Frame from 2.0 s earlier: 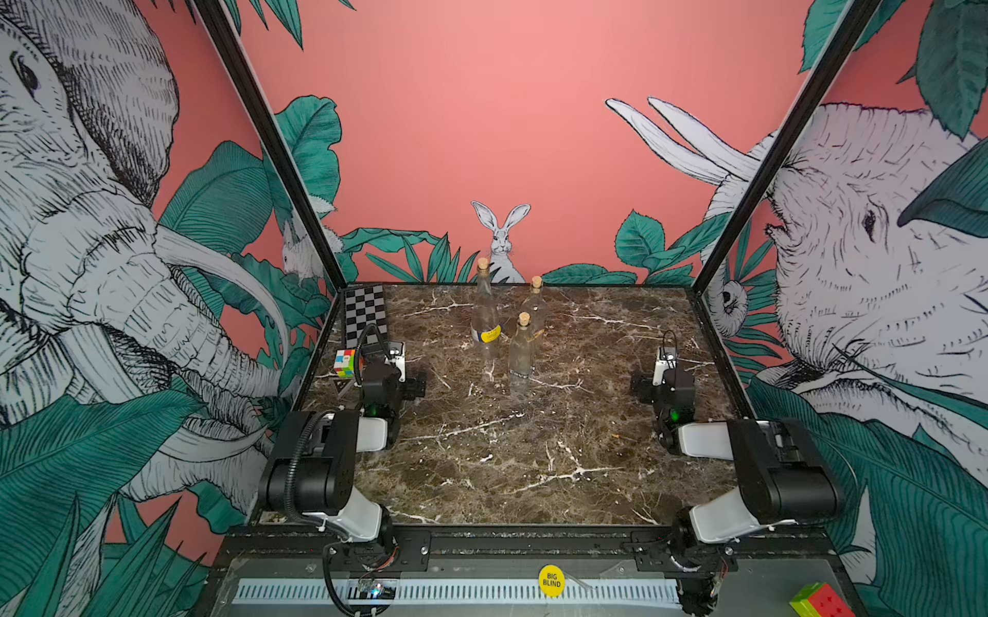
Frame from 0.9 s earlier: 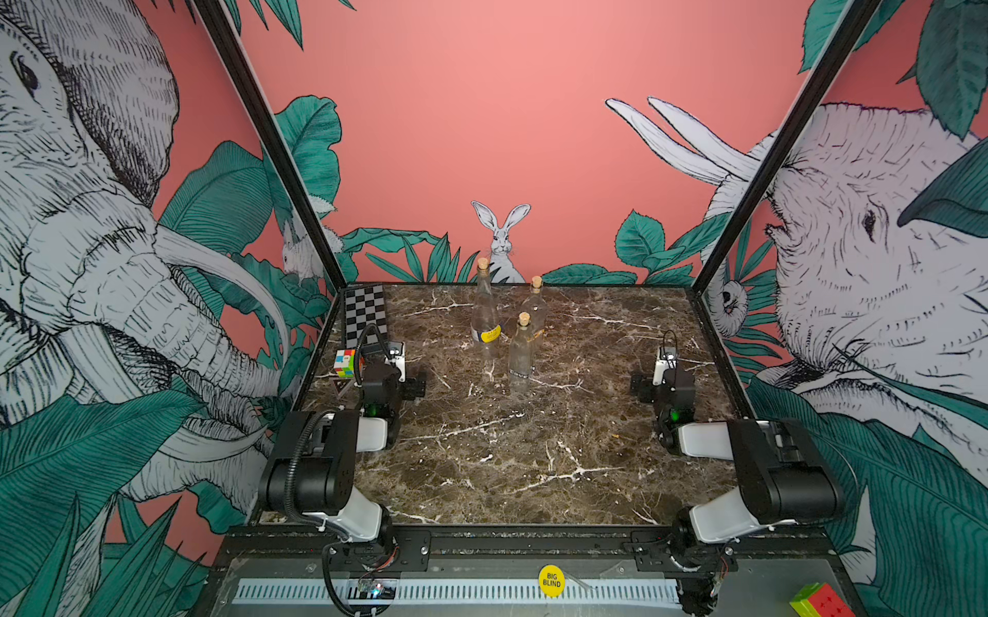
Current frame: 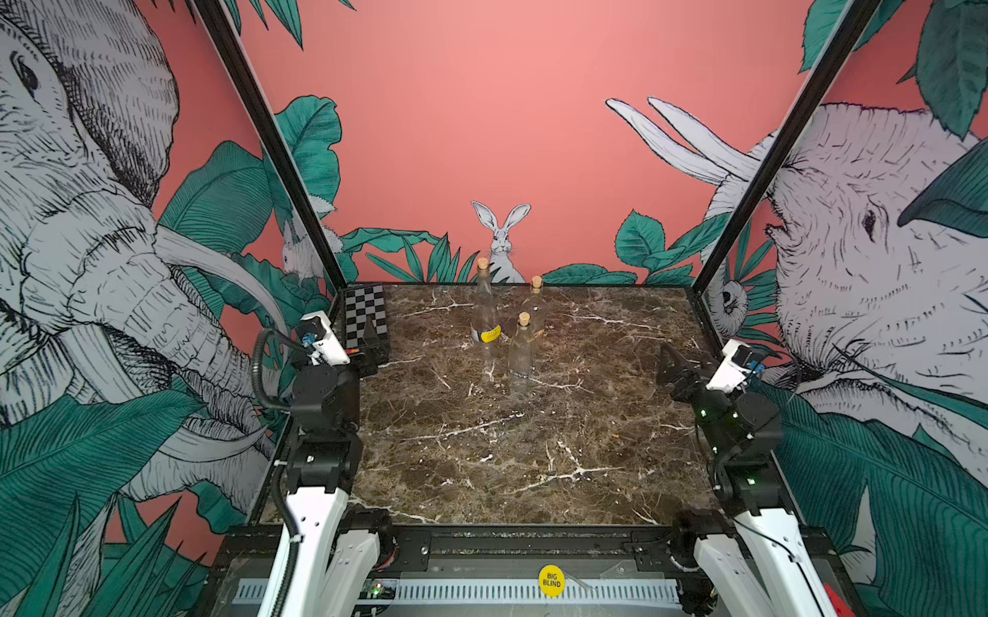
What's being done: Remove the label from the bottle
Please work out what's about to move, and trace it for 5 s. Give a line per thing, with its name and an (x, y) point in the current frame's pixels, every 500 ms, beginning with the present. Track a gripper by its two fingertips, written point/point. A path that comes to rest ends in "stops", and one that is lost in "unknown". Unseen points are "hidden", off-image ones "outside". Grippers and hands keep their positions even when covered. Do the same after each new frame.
robot's left gripper: (323, 332)/(371, 320) (409, 326)/(450, 346) (479, 338)/(508, 367) (505, 339)/(532, 364) (511, 332)/(541, 352) (515, 330)/(539, 344) (518, 333)/(536, 344) (524, 331)/(540, 345) (527, 318)/(544, 327) (512, 325)/(532, 330) (507, 326)/(526, 329)
robot's right gripper: (662, 346)/(695, 354) (644, 356)/(667, 358) (640, 357)/(662, 359) (632, 353)/(655, 356) (632, 353)/(657, 357) (634, 354)/(659, 358) (633, 357)/(660, 361) (618, 368)/(639, 354) (584, 406)/(594, 383) (565, 394)/(574, 381) (541, 389)/(549, 377)

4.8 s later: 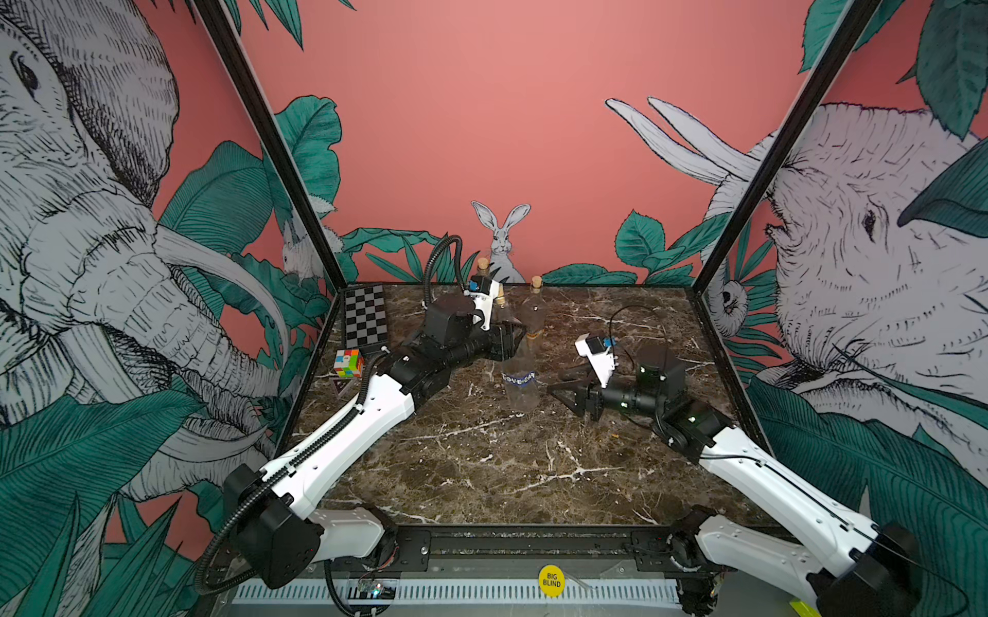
robot's right gripper: (547, 389)/(556, 376) (535, 383)/(542, 373) (530, 383)/(536, 376) stops

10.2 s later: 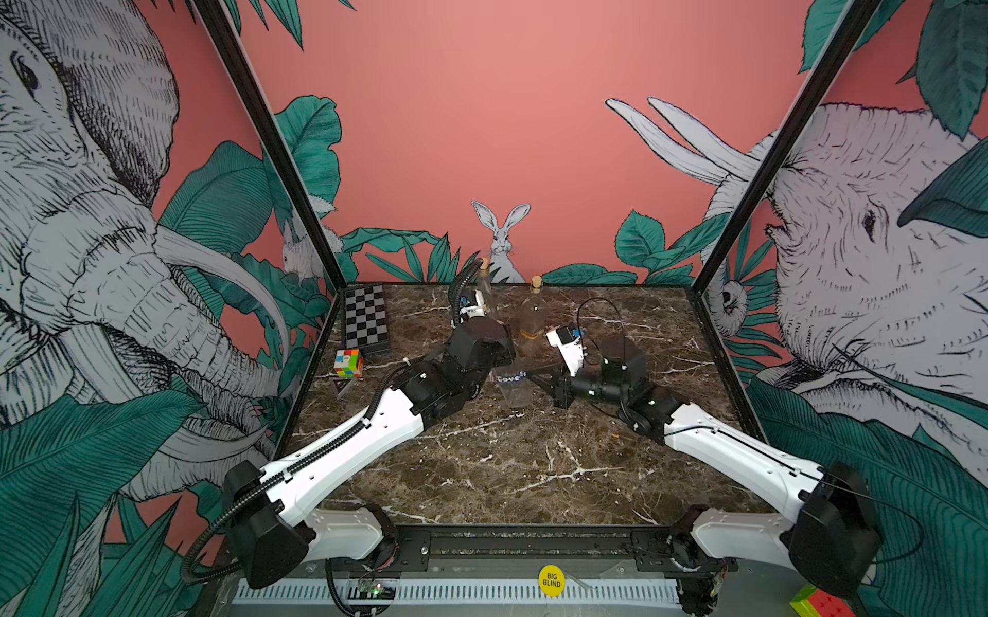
clear glass bottle with cork: (502, 362) (499, 362) (498, 362) (495, 362) (492, 362) (488, 362) (487, 362) (485, 362) stops
robot's left gripper: (484, 330)/(507, 325) (481, 332)/(504, 326) (477, 333)/(500, 327) (474, 333)/(497, 327) (471, 334)/(495, 327) (469, 333)/(492, 326) (466, 333)/(490, 325) (463, 332)/(487, 323) stops
robot's right gripper: (527, 375)/(527, 375) (526, 378)/(526, 378) (524, 379)/(524, 379) (522, 380)/(522, 380) (517, 383)/(517, 383) (513, 386)/(513, 386) (511, 386)/(511, 386) (508, 387)/(509, 387) (505, 387)/(505, 387) stops

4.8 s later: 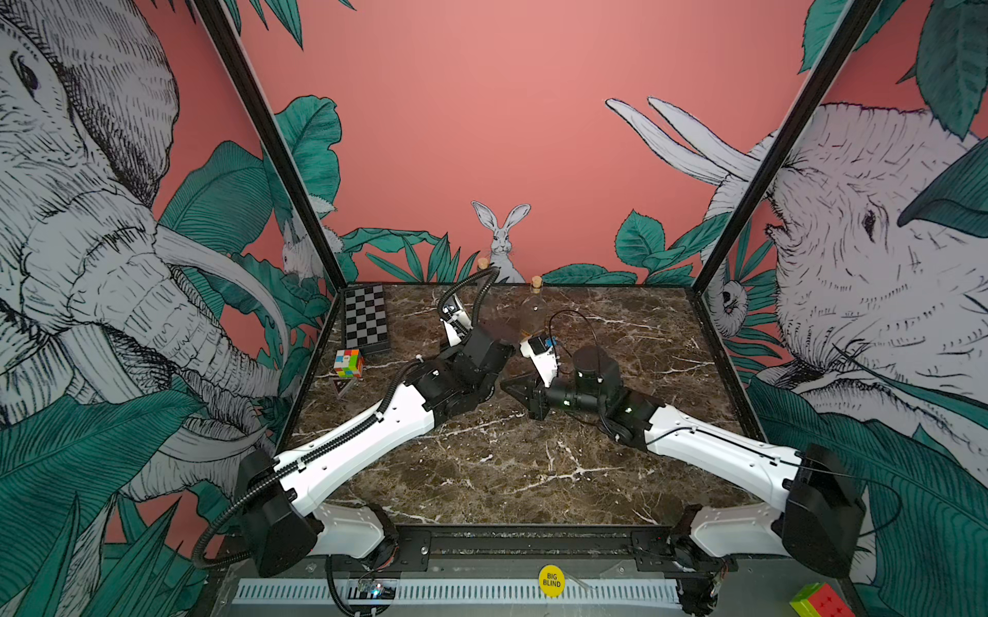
robot's right gripper: (501, 387)/(501, 387) (499, 390)/(499, 390) (493, 395)/(493, 394) (491, 396)/(491, 396) (489, 397)/(489, 397) (488, 399)/(488, 399) (486, 400)/(486, 400) (484, 402)/(484, 402) stops

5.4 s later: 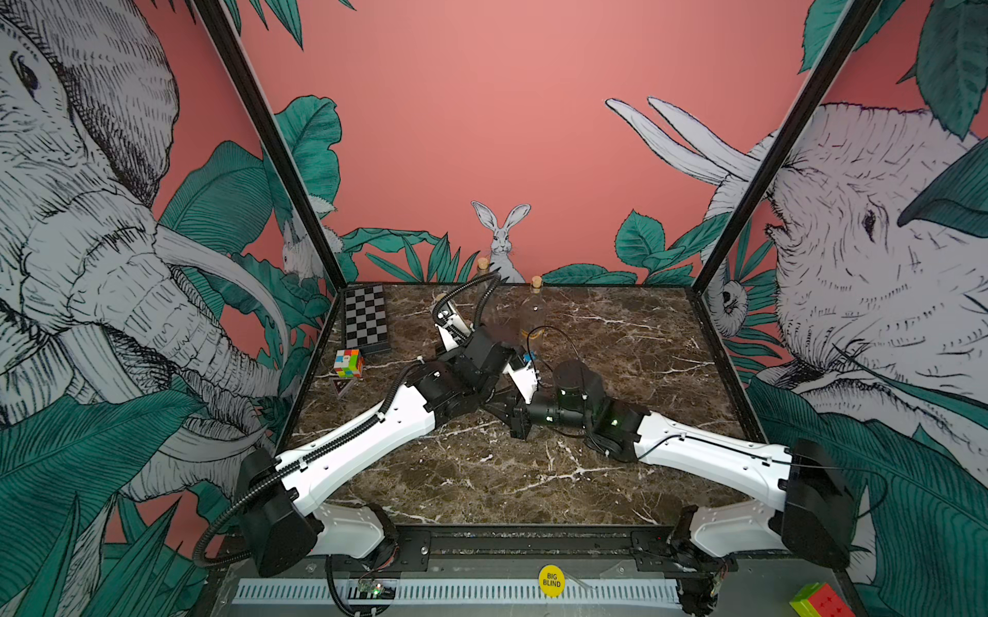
clear glass bottle with cork: (465, 361) (465, 361) (465, 361) (464, 361) (463, 361) (464, 361) (469, 358) (482, 358) (501, 369) (508, 381) (509, 387)
robot's left gripper: (451, 334)/(473, 322) (451, 334)/(473, 322) (449, 334)/(471, 321) (449, 334)/(471, 321) (446, 333)/(468, 320) (447, 332)/(470, 321) (443, 331)/(466, 320) (469, 329)/(493, 326) (503, 345)/(523, 356) (510, 351)/(529, 364) (512, 358)/(530, 371)
robot's right gripper: (479, 405)/(479, 405) (479, 407)/(479, 407) (478, 408)/(478, 407) (477, 409)/(477, 409) (476, 410)/(476, 410) (484, 414)/(484, 414) (497, 423)/(503, 410) (532, 398)/(545, 383) (567, 380)/(589, 373) (565, 375)/(587, 371) (564, 371)/(585, 368)

